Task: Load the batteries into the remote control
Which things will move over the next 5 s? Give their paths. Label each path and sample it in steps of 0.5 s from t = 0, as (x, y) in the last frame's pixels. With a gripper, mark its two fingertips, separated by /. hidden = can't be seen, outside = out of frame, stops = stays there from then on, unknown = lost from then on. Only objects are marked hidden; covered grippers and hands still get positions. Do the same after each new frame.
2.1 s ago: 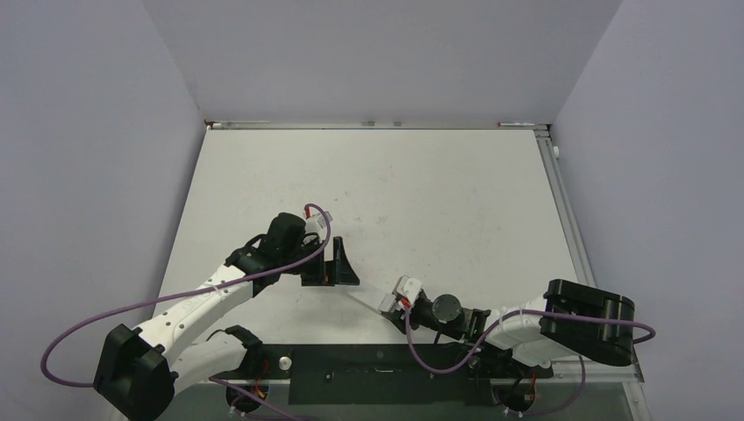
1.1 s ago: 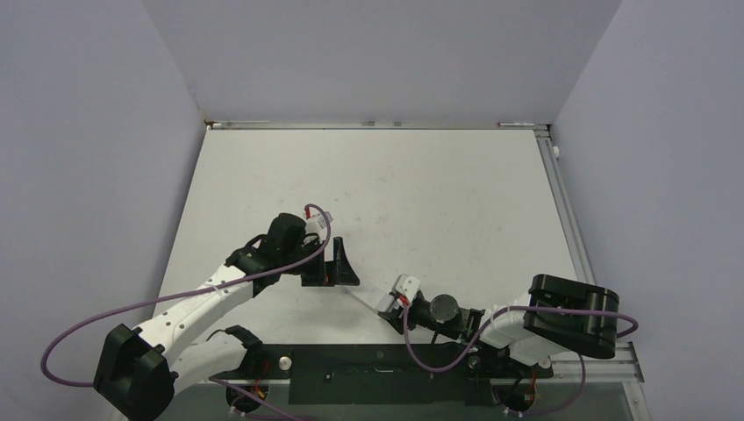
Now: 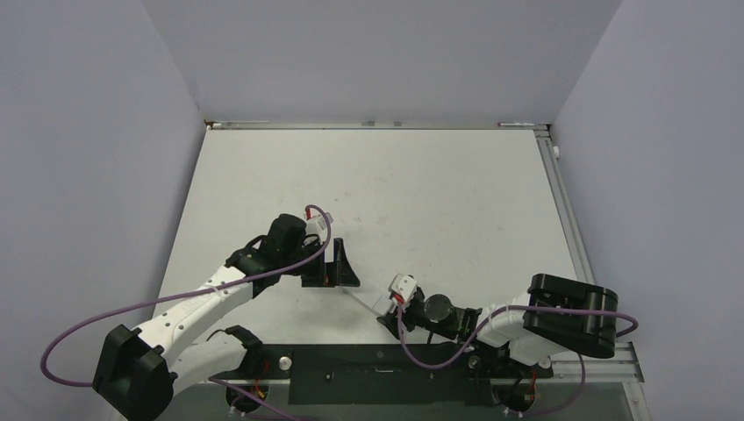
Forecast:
robot's left gripper: (335, 283)/(359, 282) (335, 284)/(359, 282) (335, 271)/(362, 268) (339, 271)/(361, 269) (347, 276)/(364, 274) (352, 287)/(366, 286) (351, 293)/(364, 292) (348, 298)/(360, 298) (349, 300)/(358, 300) stops
robot's right gripper: (377, 317)/(390, 293) (376, 320)/(391, 291) (378, 299)/(402, 272) (382, 301)/(412, 282) (386, 301)/(416, 287) (389, 304)/(417, 294) (397, 305)/(414, 301) (396, 303)/(408, 301) (396, 303)/(406, 302) stops

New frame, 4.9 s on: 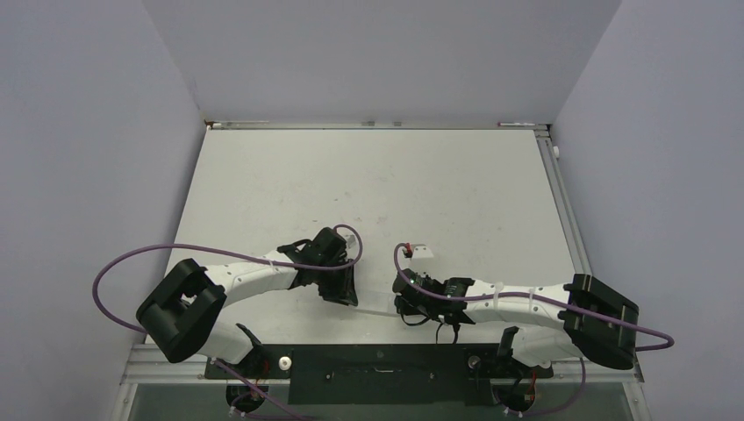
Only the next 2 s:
robot's left gripper: (351, 303)/(357, 303) (350, 302)/(359, 303) (332, 281)/(356, 282) (303, 264)/(336, 260) (295, 271)/(328, 264)
robot's right gripper: (395, 303)/(402, 302) (395, 302)/(403, 300) (391, 290)/(418, 280) (380, 308)/(404, 282) (369, 295)/(395, 272)

